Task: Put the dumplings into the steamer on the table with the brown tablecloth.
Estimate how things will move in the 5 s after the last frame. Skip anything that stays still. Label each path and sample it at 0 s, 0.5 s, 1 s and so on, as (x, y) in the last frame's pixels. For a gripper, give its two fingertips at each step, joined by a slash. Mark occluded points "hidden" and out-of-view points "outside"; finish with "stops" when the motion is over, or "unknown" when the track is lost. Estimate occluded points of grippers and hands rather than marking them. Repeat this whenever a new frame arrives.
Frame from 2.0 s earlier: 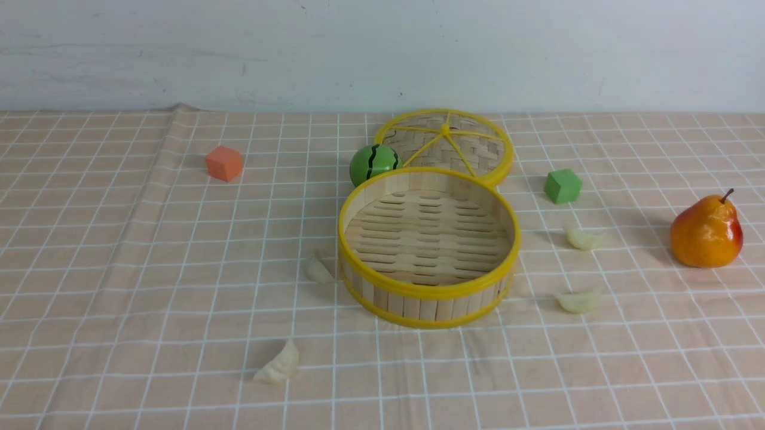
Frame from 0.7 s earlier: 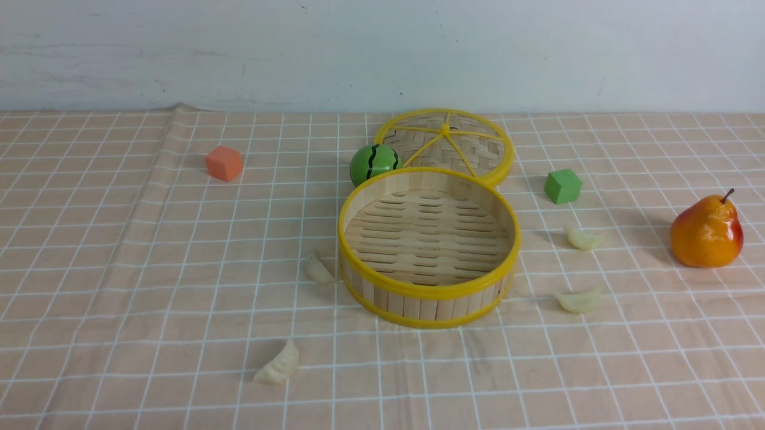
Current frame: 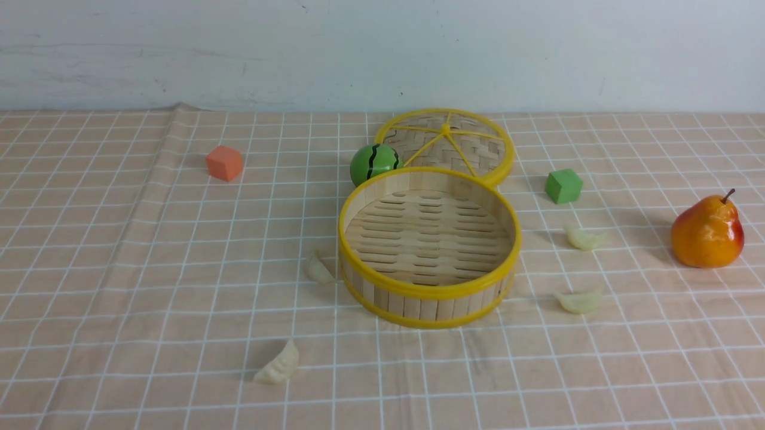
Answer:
white dumpling: (279, 363) (279, 363) (279, 363) (279, 363) hidden (349, 277) hidden (393, 255) stops
white dumpling: (318, 269) (318, 269) (318, 269) (318, 269) (318, 269) hidden (318, 269) (318, 269) (318, 269) (317, 269) (348, 232)
robot's left gripper: outside outside (64, 259)/(64, 259) (265, 352)/(270, 352) (263, 350)/(299, 364) (330, 315)/(346, 316) (382, 239)/(398, 242) (385, 254)/(426, 254) (287, 195)/(328, 191) (297, 268)/(332, 260) (305, 274)/(321, 273)
robot's right gripper: outside outside (734, 406)/(736, 405) (707, 394)/(711, 393) (704, 395)/(709, 393) (700, 389)/(708, 388) stops

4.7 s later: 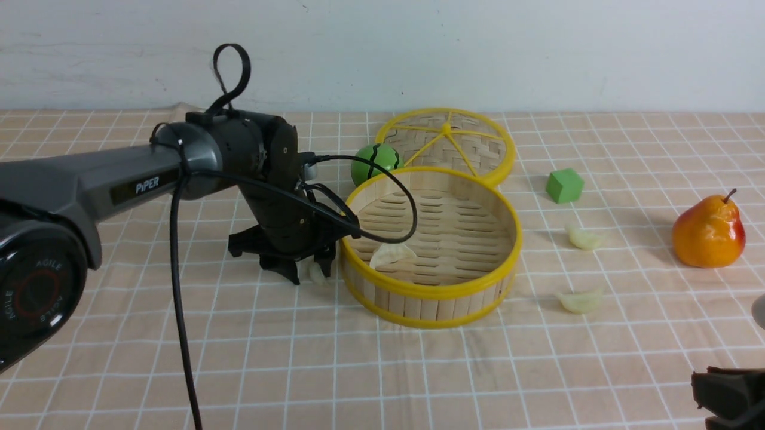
white dumpling: (316, 269) (369, 207) (394, 198) (399, 225) stops
pale green dumpling: (583, 239) (583, 239) (583, 239) (583, 239) (583, 239) (583, 239) (585, 239) (592, 241) (601, 244) hidden hidden
robot's left gripper: (299, 276)/(330, 272) (326, 220)/(341, 217) (388, 228)/(403, 229) (371, 186)/(414, 185) (316, 55)/(316, 55) (98, 359)/(98, 359) outside outside outside stops
robot's right gripper: (696, 387)/(710, 384) (695, 387)/(711, 383) (695, 393)/(713, 389) (692, 395)/(710, 391) (686, 395)/(705, 392) (609, 278)/(647, 259) (568, 231)/(603, 211) (564, 242)/(586, 227) (580, 225)/(592, 216) (447, 173)/(460, 164) (446, 221)/(475, 196)

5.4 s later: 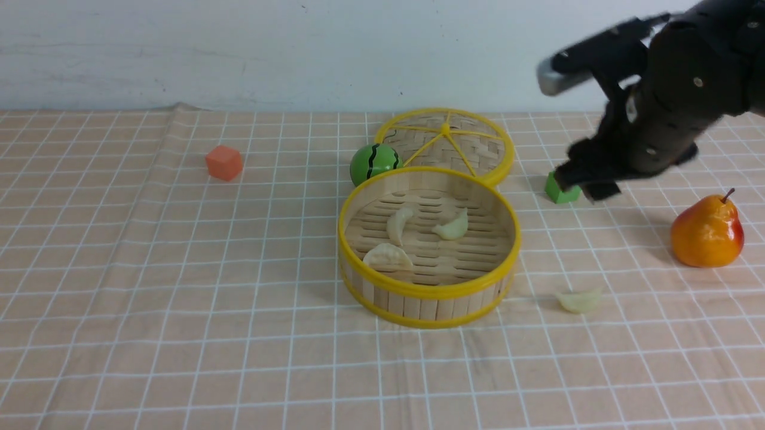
pale green dumpling: (580, 301) (584, 306) (588, 311) (508, 281) (457, 264) (448, 265) stops
robot's right gripper: (582, 186)/(630, 165) (558, 300)/(586, 280) (563, 300)/(574, 293) (470, 192)/(482, 189) (431, 239)/(455, 232) outside outside outside outside outside outside

